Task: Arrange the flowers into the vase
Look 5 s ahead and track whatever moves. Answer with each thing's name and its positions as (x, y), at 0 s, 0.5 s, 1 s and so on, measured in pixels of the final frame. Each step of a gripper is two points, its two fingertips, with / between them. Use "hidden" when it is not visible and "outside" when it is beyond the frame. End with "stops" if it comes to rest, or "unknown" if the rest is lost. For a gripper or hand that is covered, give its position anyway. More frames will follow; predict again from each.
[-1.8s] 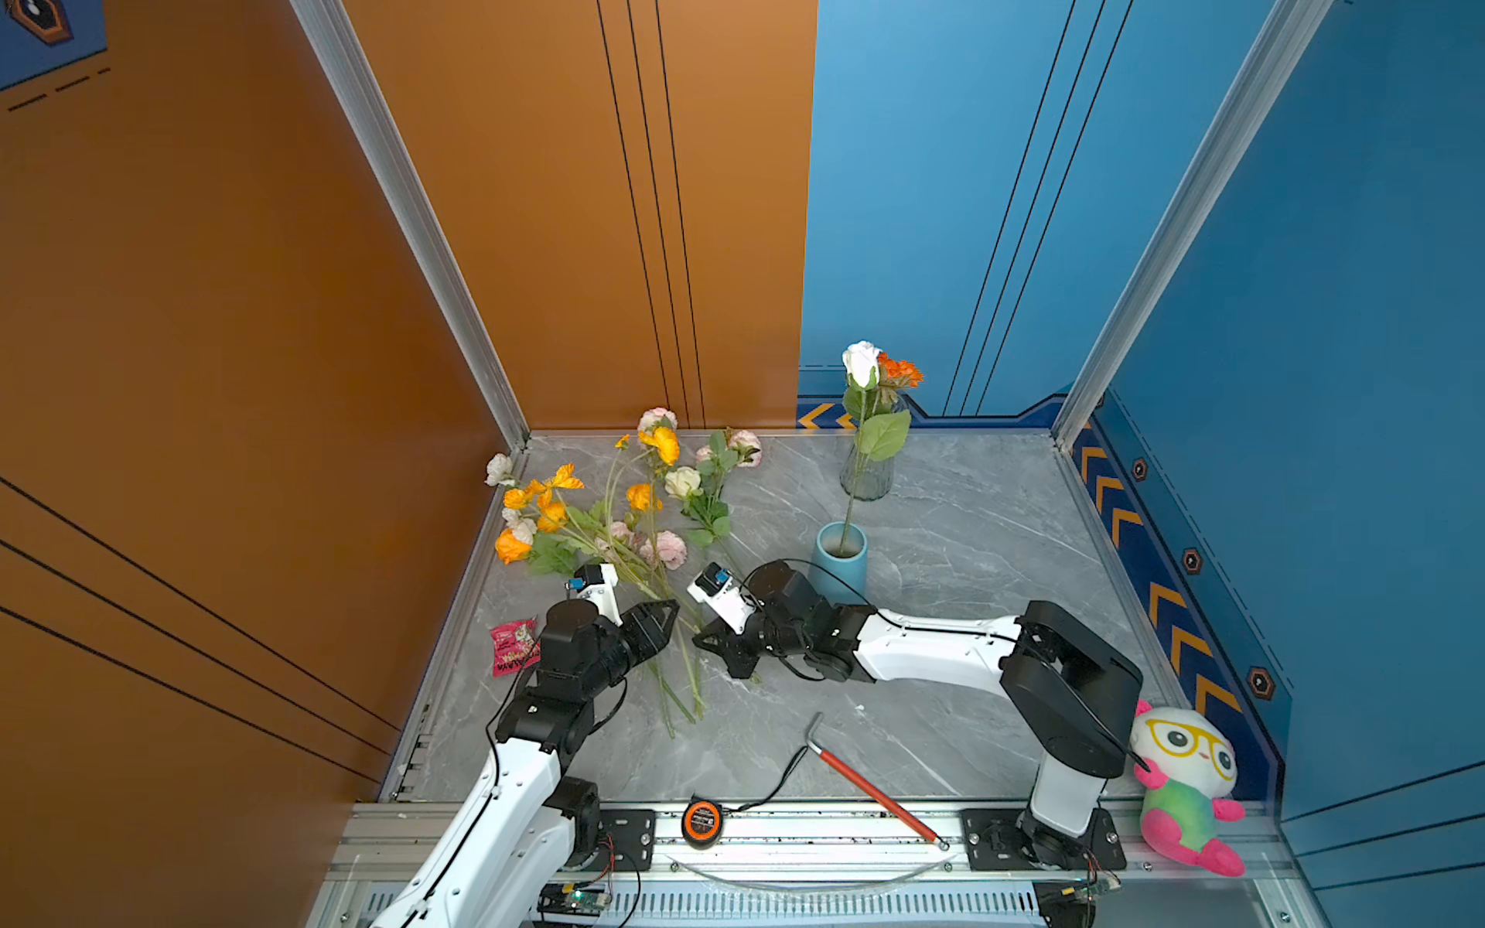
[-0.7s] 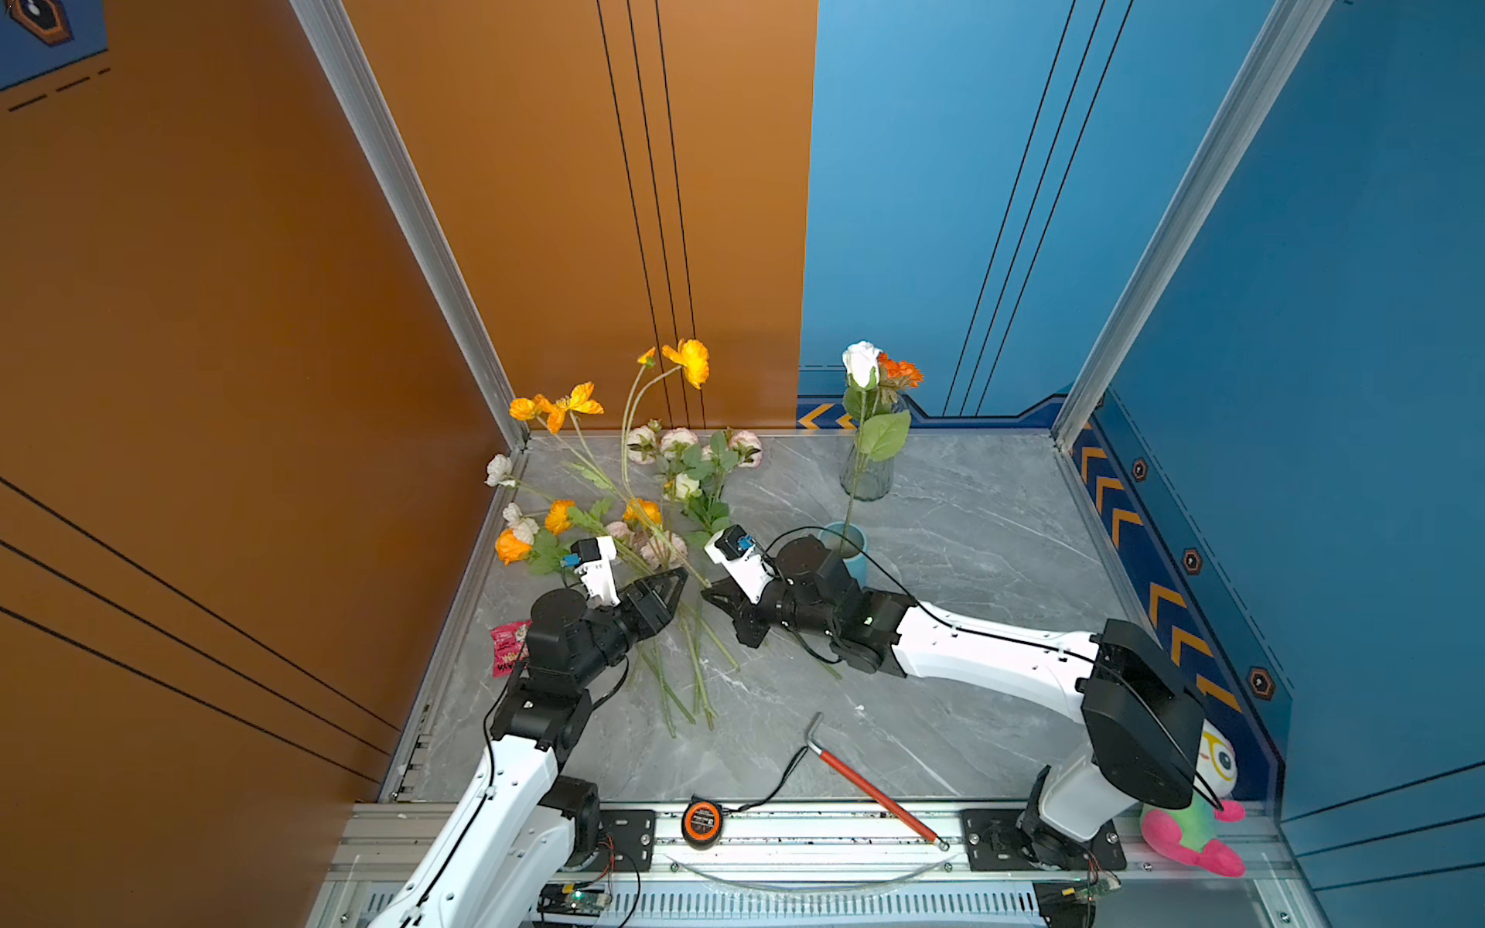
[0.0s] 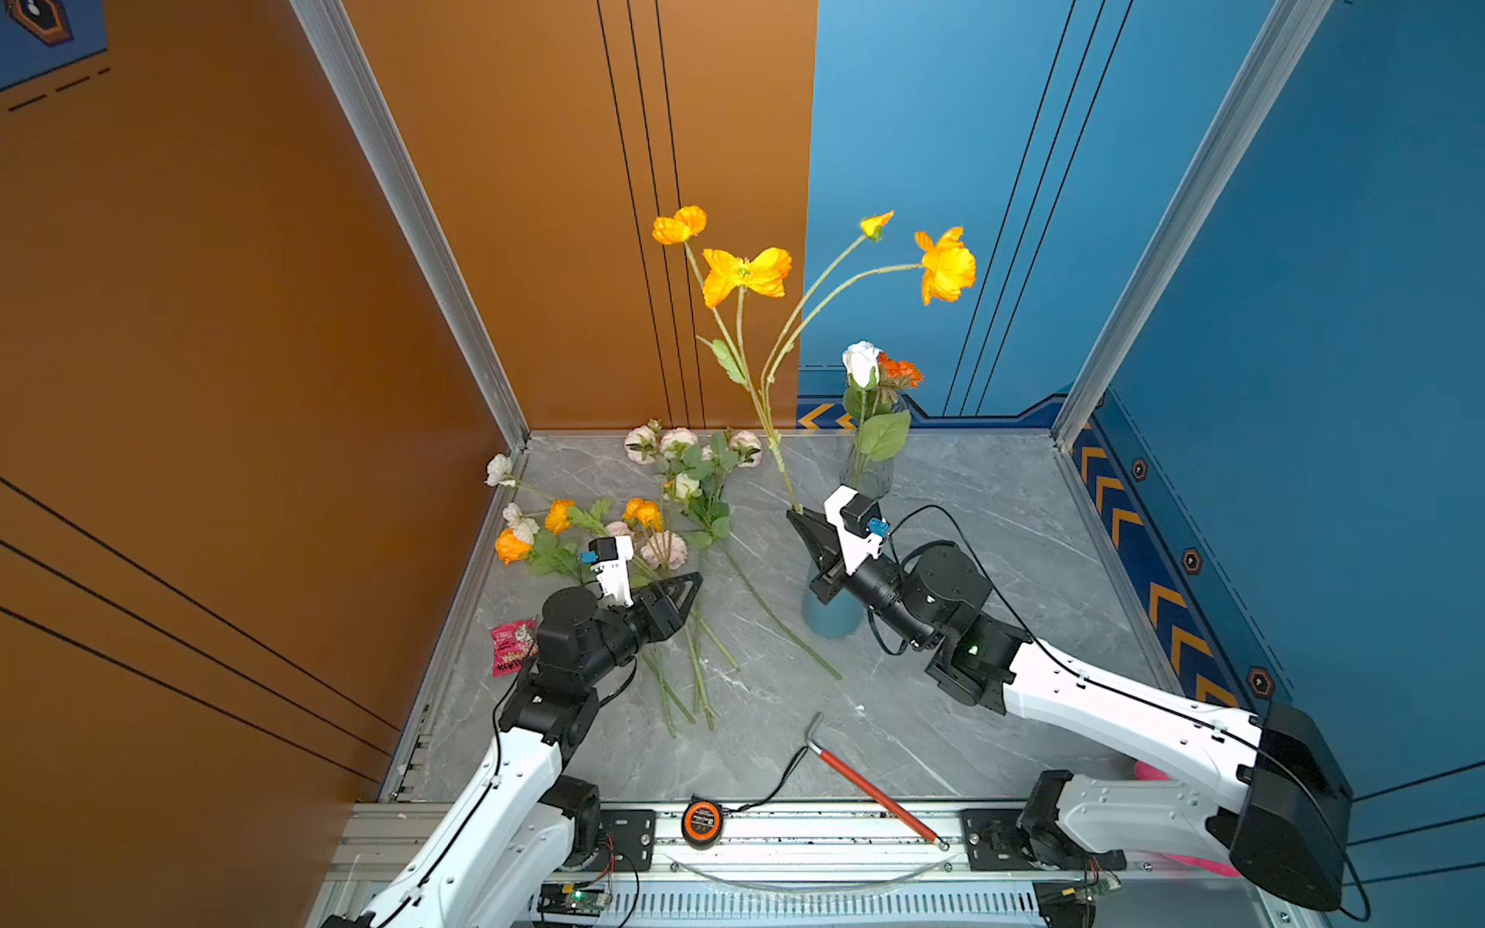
yellow-orange poppy spray: (805, 367) (862, 374) (877, 389) (884, 423) (874, 453) stops
robot's left gripper: (684, 583)/(700, 578) (696, 587)/(712, 584) (696, 586)/(712, 583) (696, 588)/(712, 584) (696, 588)/(712, 584) (696, 588)/(712, 585) (690, 574)/(707, 571) (659, 586)/(679, 579) (674, 603)/(688, 599) (678, 630)/(694, 624) (687, 618)/(691, 617)
robot's right gripper: (790, 511)/(793, 509) (825, 481)/(828, 479) (817, 508)/(819, 506) (818, 508)/(830, 499) (820, 512)/(840, 497) (811, 537)/(863, 496) (853, 558)/(912, 519) (810, 642)/(854, 593) (776, 687)/(808, 626) stops

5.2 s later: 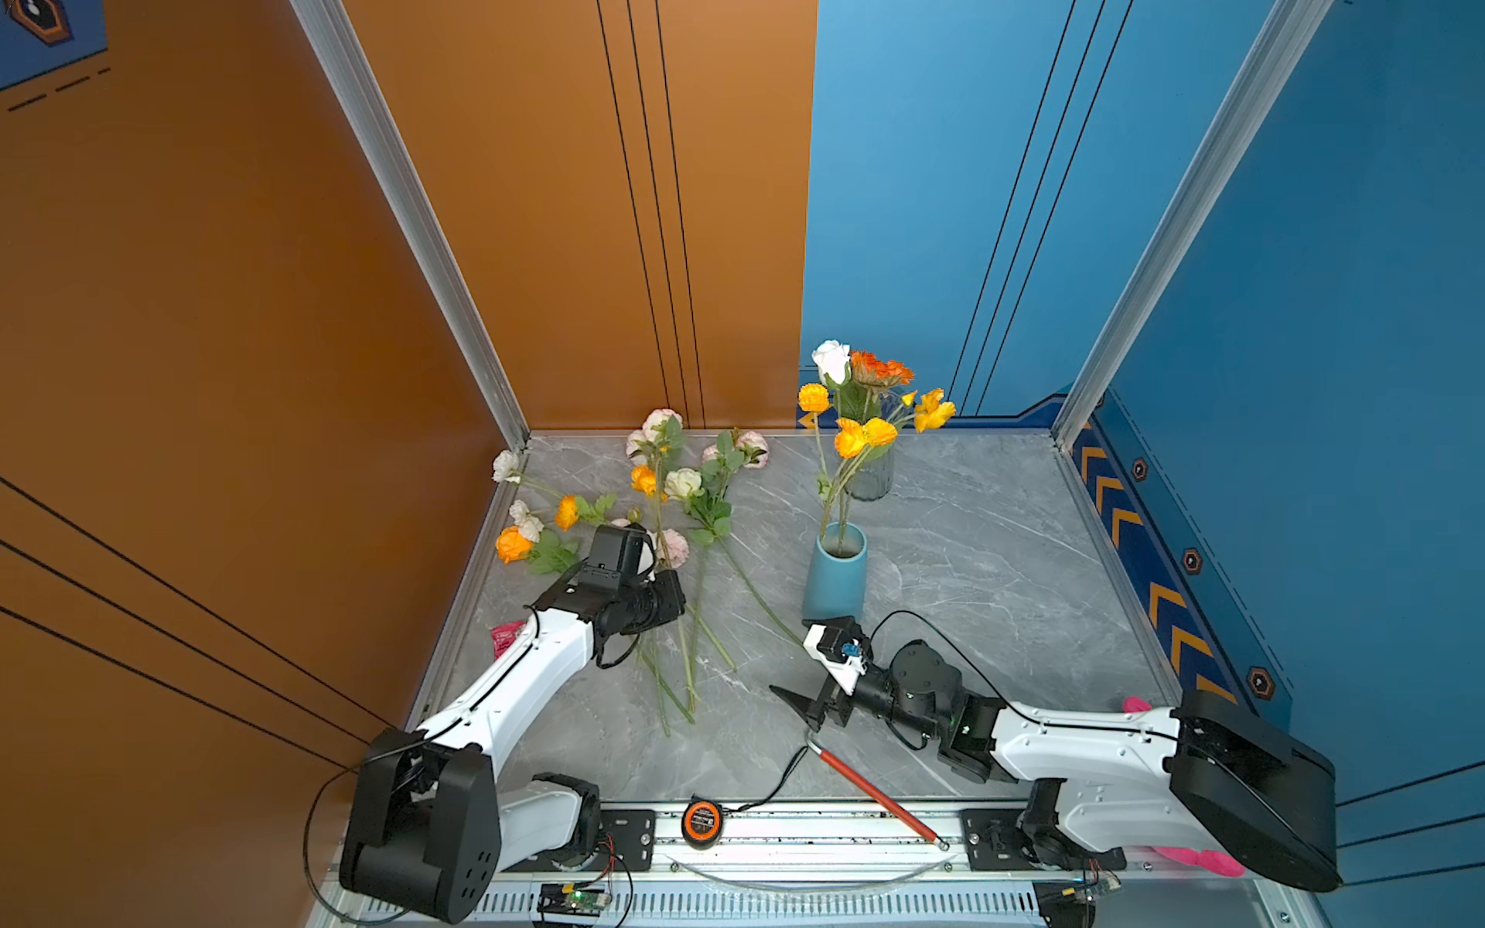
pink peony stem: (668, 545) (682, 520) (686, 513) (677, 522) (689, 523) (681, 523) (676, 522) (677, 523) (670, 520) (659, 527) (650, 538)
robot's right gripper: (772, 687)/(802, 625) (768, 686)/(799, 625) (712, 616)/(752, 567) (676, 517)/(708, 499) (656, 487)/(680, 480) (651, 491)/(661, 488) (650, 496)/(652, 495) (646, 495)/(657, 493) (633, 493)/(641, 492) stops

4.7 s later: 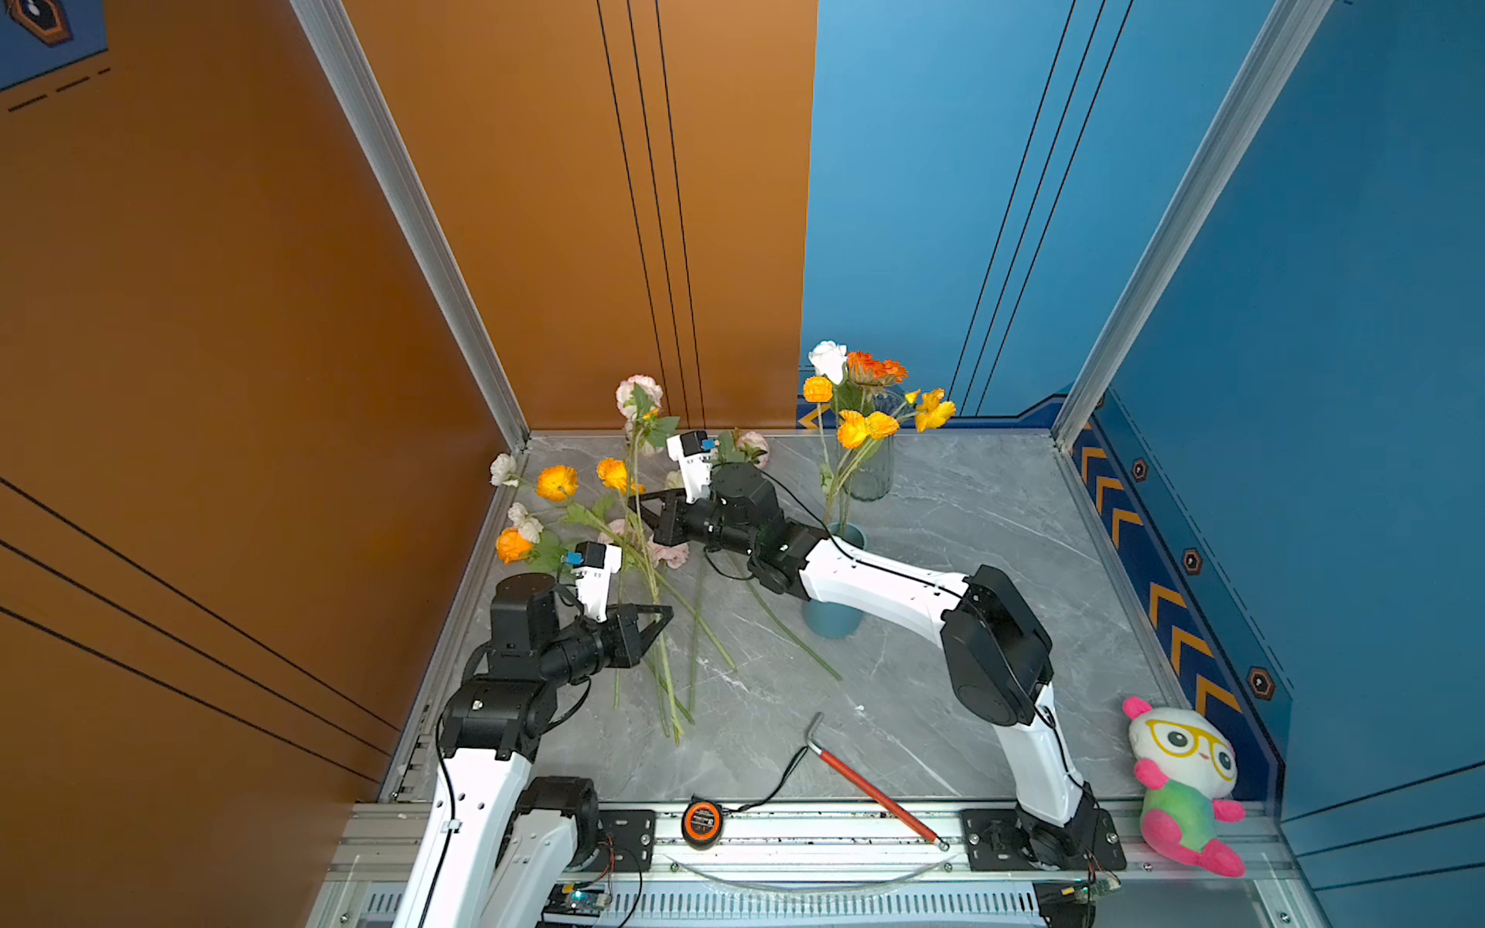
yellow-orange poppy spray: (615, 582) (605, 582) (600, 582) (625, 586) (645, 588) (633, 556) (611, 519) (559, 460) (578, 411) (615, 370) (597, 376)
pink peony stem: (654, 534) (647, 541) (644, 543) (661, 536) (673, 542) (674, 559) (674, 577) (668, 594) (672, 596) (704, 622) (722, 651)
robot's left gripper: (668, 612)/(670, 612) (654, 623)/(658, 622) (649, 621)/(652, 620) (670, 630)/(673, 630) (672, 632)/(674, 632) (666, 629)/(668, 628) (651, 579)/(654, 578) (643, 547)/(646, 548) (660, 522)/(662, 522) (711, 473)/(712, 474) (697, 488)/(700, 489)
robot's right gripper: (629, 501)/(631, 501) (642, 481)/(644, 481) (655, 477)/(671, 476) (651, 447)/(672, 450) (655, 448)/(664, 450) (662, 413)/(664, 414) (666, 468)/(684, 471) (647, 470)/(674, 472) (651, 484)/(679, 480) (676, 503)/(707, 492) (672, 491)/(705, 477)

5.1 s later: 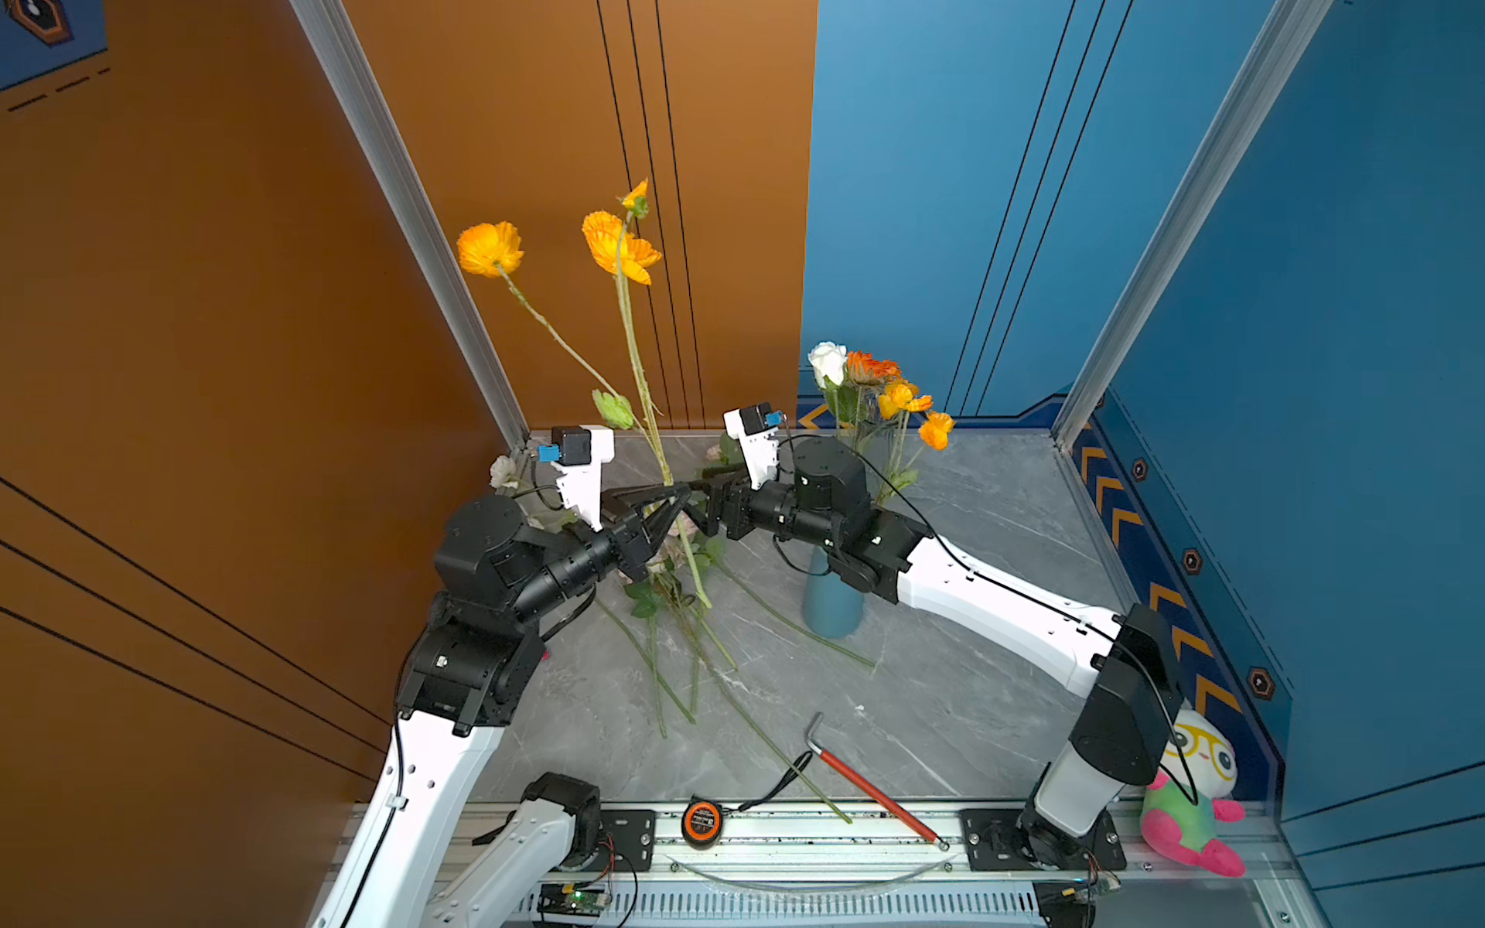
yellow-orange poppy spray: (589, 380) (607, 369) (695, 370) (798, 387) (817, 430) (836, 442) stops
pink peony stem: (724, 657) (724, 655) (720, 651) (717, 650) (717, 650) (717, 650) (717, 650) (718, 648) (719, 646) (718, 636) (717, 536)
robot's left gripper: (686, 488)/(689, 489) (653, 463)/(657, 464) (794, 466)/(798, 468) (859, 467)/(863, 469) (851, 519)/(861, 526) (822, 533)/(855, 557) (733, 573)/(767, 577) (694, 694)/(720, 680) (706, 686)/(726, 671) (722, 660)/(724, 659) (703, 567)/(705, 566)
robot's right gripper: (669, 490)/(703, 475) (713, 539)/(736, 502) (818, 671)/(846, 605) (876, 668)/(916, 613) (866, 665)/(906, 613) (854, 657)/(892, 606) (838, 662)/(875, 613) (789, 693)/(818, 639) (787, 690)/(816, 636) (780, 685)/(810, 632) (827, 610)/(873, 581)

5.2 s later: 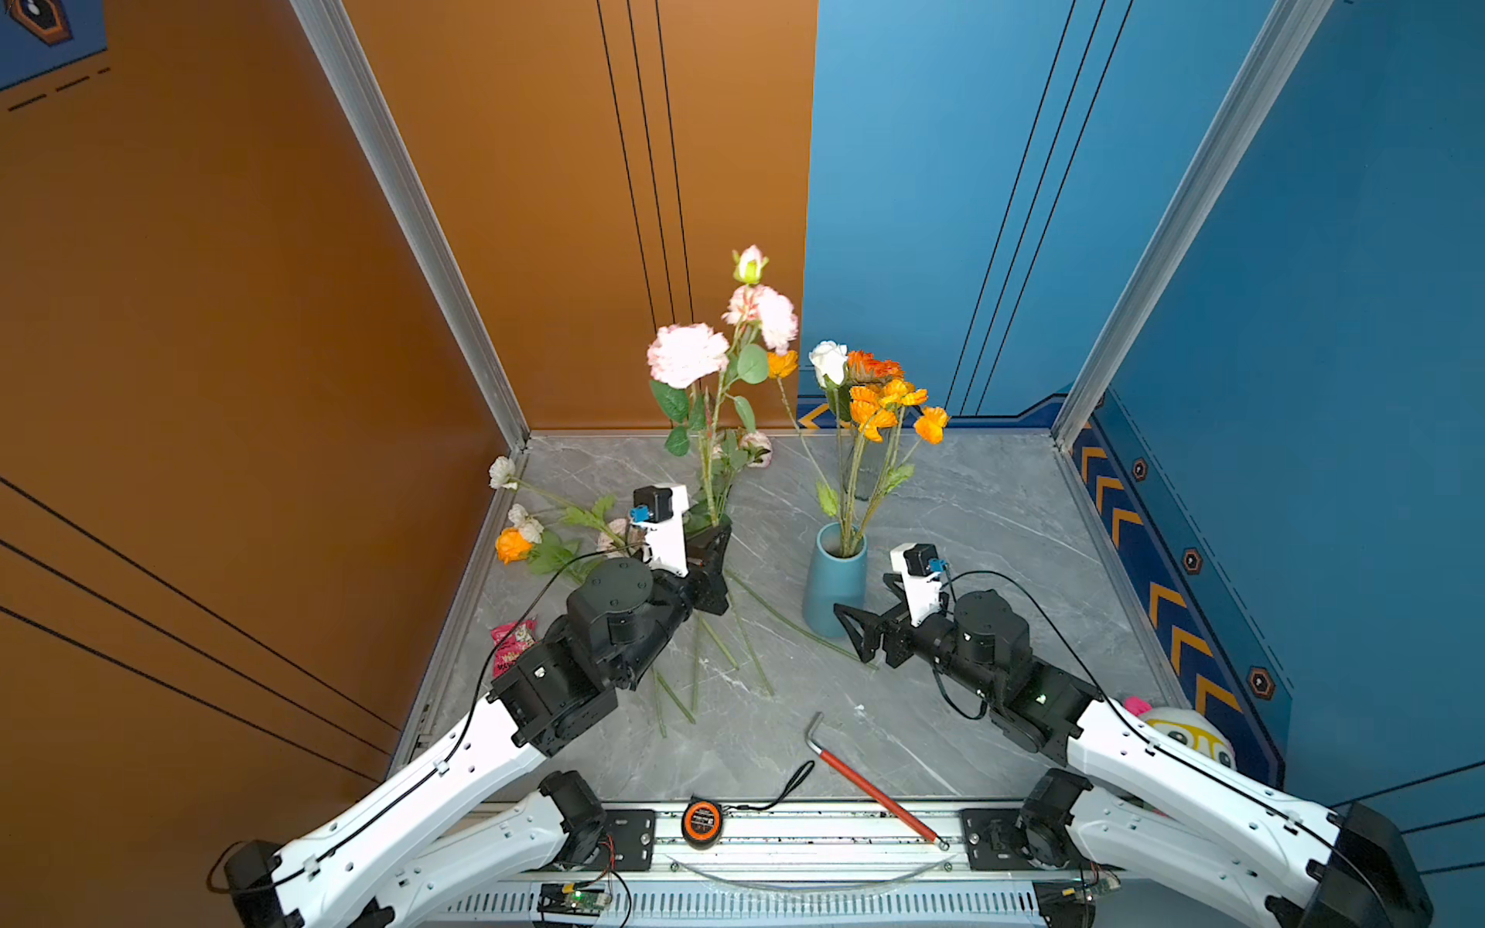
yellow-orange poppy spray: (893, 457) (893, 457) (893, 457) (893, 457) (888, 457) (883, 455) (966, 406) (1045, 357) (1057, 360) (1082, 367) (1086, 371)
yellow-orange poppy spray: (835, 445) (835, 445) (835, 445) (831, 445) (818, 448) (809, 450) (894, 408) (980, 357) (1000, 355) (1033, 353) (1039, 355)
pink peony stem: (722, 452) (801, 255) (872, 313) (896, 397) (867, 394) (855, 392) (937, 348) (1023, 302) (1049, 309) (1081, 316) (1092, 321)
teal vase: (835, 580) (835, 580) (835, 580) (835, 580) (835, 580) (837, 578) (930, 537) (993, 484) stops
white rose: (835, 438) (835, 438) (835, 438) (835, 438) (826, 438) (820, 438) (908, 396) (988, 346) (1009, 344) (1040, 348) (1044, 348)
red-orange gerbera: (863, 443) (863, 443) (863, 443) (863, 443) (847, 441) (843, 441) (927, 396) (1006, 346) (1025, 346) (1054, 351) (1060, 355)
robot's left gripper: (727, 526)/(730, 527) (782, 382)/(786, 383) (829, 410)/(832, 411) (835, 488)/(857, 501) (754, 502)/(808, 542) (727, 534)/(781, 576) (726, 536)/(780, 577) (735, 541)/(788, 581) (747, 536)/(799, 572) (751, 533)/(803, 569) (758, 523)/(811, 558)
robot's right gripper: (835, 608)/(883, 579) (835, 612)/(881, 579) (837, 590)/(885, 559) (825, 572)/(871, 539) (809, 566)/(855, 532) (810, 552)/(844, 526) (902, 501)/(946, 486) (979, 438)/(1027, 435) (987, 429)/(1032, 431) (992, 415)/(1052, 421) (990, 435)/(1051, 442)

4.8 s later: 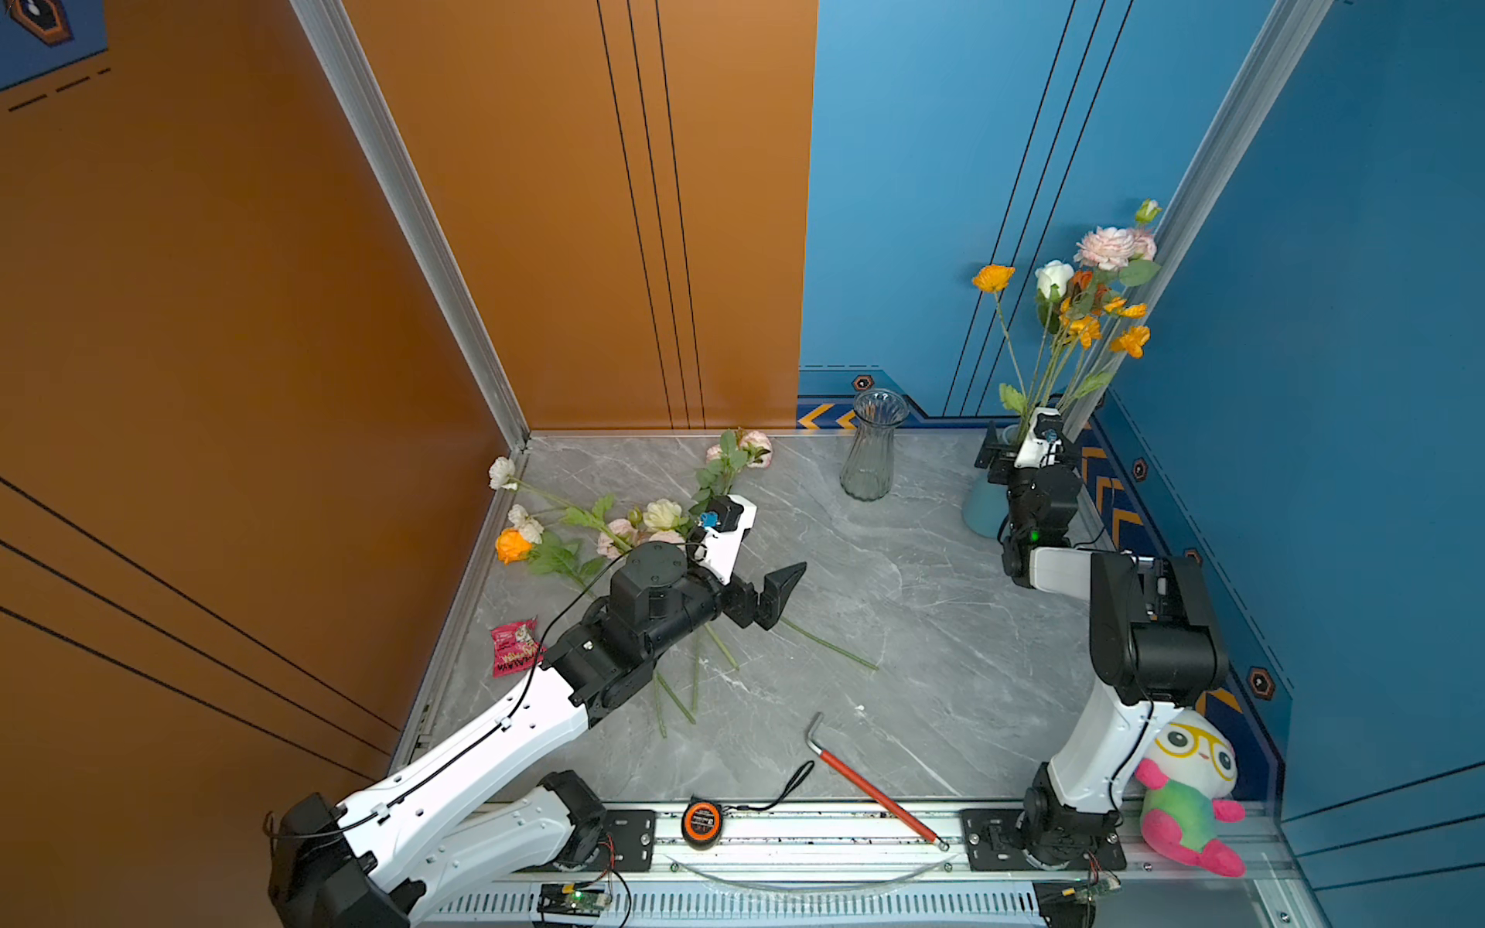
clear glass vase: (872, 445) (872, 445) (873, 445) (874, 445) (876, 448) (863, 475) (850, 512) (843, 546) (832, 556) (818, 551) (810, 548)
robot's left gripper: (751, 529)/(803, 566) (806, 474)/(857, 503) (825, 440)/(869, 461) (863, 413)/(902, 440) (879, 412)/(905, 431) (863, 437)/(890, 456) (861, 491)/(891, 520) (841, 525)/(872, 552) (823, 515)/(855, 539) (811, 512)/(843, 534) (792, 501)/(839, 532)
robot's right gripper: (993, 422)/(1054, 429) (973, 471)/(1035, 477) (867, 534)/(922, 518) (857, 561)/(910, 541) (856, 565)/(907, 544) (854, 598)/(904, 568) (854, 619)/(905, 587) (850, 624)/(900, 590) stops

